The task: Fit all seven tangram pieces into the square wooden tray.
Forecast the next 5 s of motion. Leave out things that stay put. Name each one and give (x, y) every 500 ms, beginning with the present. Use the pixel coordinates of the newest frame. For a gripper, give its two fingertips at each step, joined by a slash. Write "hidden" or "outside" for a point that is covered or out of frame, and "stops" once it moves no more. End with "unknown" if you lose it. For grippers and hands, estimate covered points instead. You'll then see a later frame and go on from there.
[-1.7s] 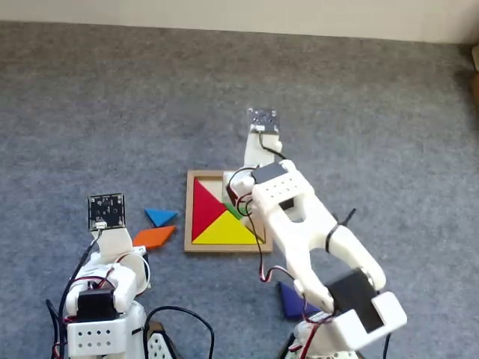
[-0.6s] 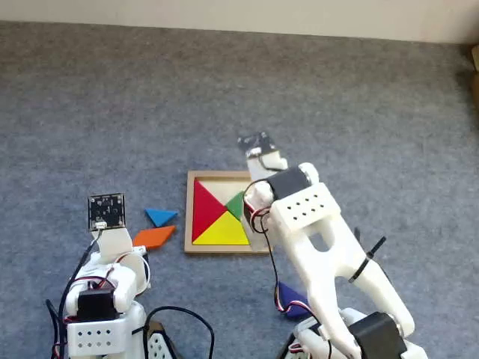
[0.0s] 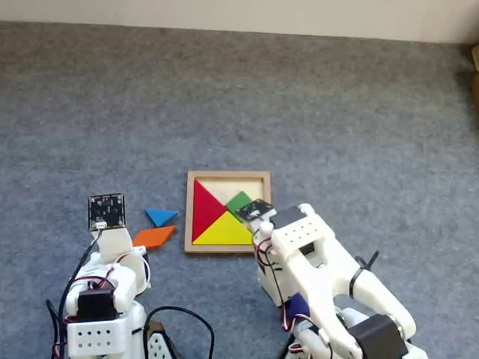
purple triangle: (295, 303) (295, 290) (294, 276) (294, 266) hidden hidden hidden hidden (251, 188) stops
right gripper: (278, 303)/(298, 289) (280, 291)/(298, 278) (282, 278)/(298, 267) (280, 264)/(295, 254) (268, 243)/(282, 233) (255, 222)/(269, 212) (244, 205)/(258, 194) (238, 204)/(252, 193) (240, 202)/(254, 191) (246, 209)/(262, 199) (247, 211)/(263, 201)

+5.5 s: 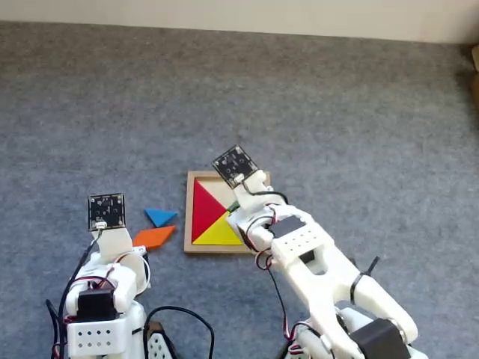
left gripper: (124, 271)/(115, 271) (124, 271)/(115, 271) (124, 271)/(115, 271) (124, 271)/(115, 271) (124, 271)/(115, 271) (124, 271)/(115, 271) (126, 271)/(117, 271) (132, 269)/(122, 268) (139, 256)/(122, 251) (145, 244)/(123, 233) (154, 233)/(128, 219)
right gripper: (240, 231)/(255, 219) (246, 236)/(261, 224) (259, 243)/(275, 232) (281, 250)/(298, 244) (304, 266)/(322, 264) (312, 269)/(327, 268) (316, 273)/(329, 273) stops

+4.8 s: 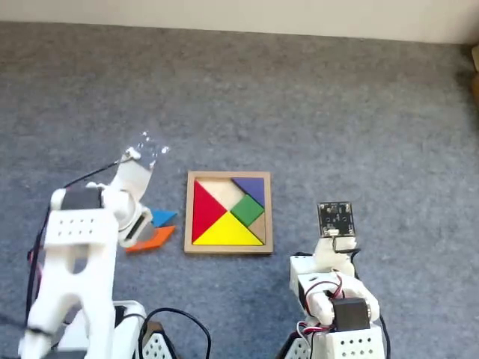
small blue triangle: (159, 216) (158, 212) hidden (129, 190) (128, 189) (128, 188) (134, 188) (150, 189) (165, 190) (184, 195) (177, 201)
orange parallelogram: (153, 238) (151, 233) (148, 230) stops
left gripper: (149, 236)/(123, 223) (162, 227)/(135, 214) (156, 205)/(129, 196) (151, 192)/(122, 182) (148, 192)/(119, 179) (147, 194)/(122, 177) (152, 195)/(130, 176) (162, 195)/(144, 177) (172, 196)/(157, 177) (191, 200)/(176, 181) (189, 197)/(169, 179)

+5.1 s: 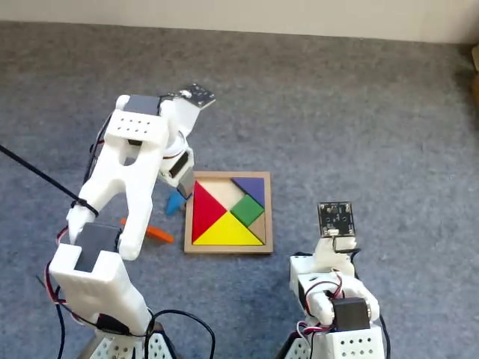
small blue triangle: (174, 203) (174, 205) (174, 206) hidden hidden hidden (174, 173) (174, 173) (174, 173) (172, 174) (164, 176)
left gripper: (187, 197)/(166, 179) (186, 214)/(167, 194) (186, 211)/(168, 194) (182, 209)/(167, 194) (177, 207)/(166, 194) (171, 197)/(159, 185) (163, 183)/(151, 174) (165, 182)/(151, 169) (174, 188)/(158, 168) (177, 187)/(162, 165) (176, 181)/(163, 160)

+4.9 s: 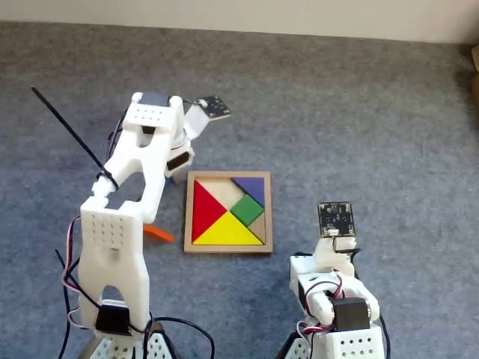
small blue triangle: (168, 176) (148, 177) (148, 177) (148, 177) (147, 175) hidden hidden (227, 194) (227, 194) (227, 198) (228, 202)
left gripper: (178, 183)/(165, 162) (167, 171)/(151, 152) (150, 180)/(135, 158) (151, 188)/(138, 164) (151, 191)/(141, 169) (159, 184)/(152, 168) (197, 188)/(192, 173) (227, 201)/(223, 184) (230, 192)/(223, 176) (226, 188)/(217, 176) (232, 191)/(225, 179)

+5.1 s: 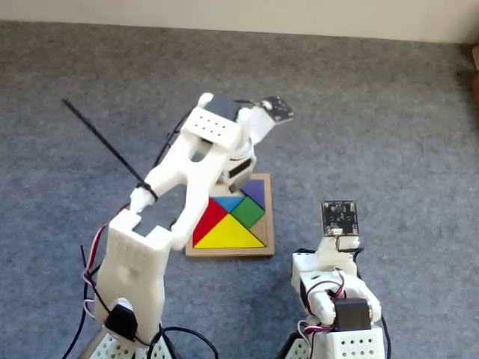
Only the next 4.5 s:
orange parallelogram: hidden (147, 230) (147, 230) (147, 230) (150, 223) hidden (210, 186) (212, 183) (213, 182) (225, 192)
left gripper: (234, 191)/(227, 179) (188, 181)/(178, 170) (147, 239)/(137, 221) (143, 246)/(133, 221) (144, 233)/(141, 220) (169, 218)/(164, 207) (201, 198)/(197, 187) (210, 190)/(207, 180) (211, 189)/(207, 179) (224, 199)/(221, 189)

